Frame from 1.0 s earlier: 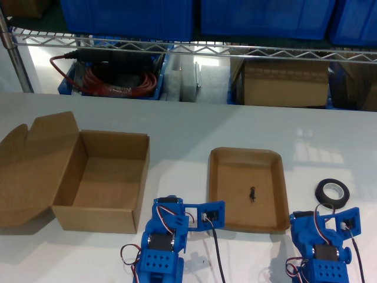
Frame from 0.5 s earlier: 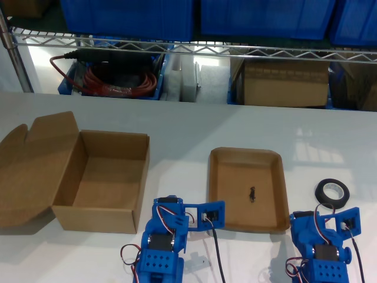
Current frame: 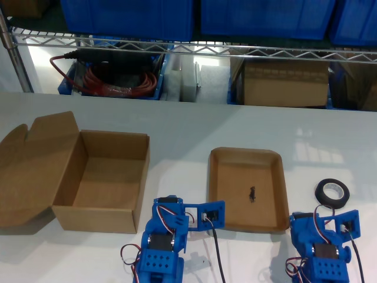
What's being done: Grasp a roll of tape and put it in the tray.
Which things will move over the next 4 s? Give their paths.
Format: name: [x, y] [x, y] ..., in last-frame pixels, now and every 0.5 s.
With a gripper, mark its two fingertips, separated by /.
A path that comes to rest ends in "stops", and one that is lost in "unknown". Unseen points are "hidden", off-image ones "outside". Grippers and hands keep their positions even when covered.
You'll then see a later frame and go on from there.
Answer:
black tape roll: [332, 193] [332, 193] [333, 193] [325, 185] [273, 153] [258, 172] [243, 190] [240, 194] [240, 194]
right gripper: [298, 228]/[304, 227] [331, 204]/[345, 206] [336, 196]/[354, 199] [329, 188]/[339, 189] [277, 157]/[287, 157] [263, 174]/[276, 172] [249, 191]/[265, 187] [294, 199]/[304, 198] [307, 221]/[314, 221]

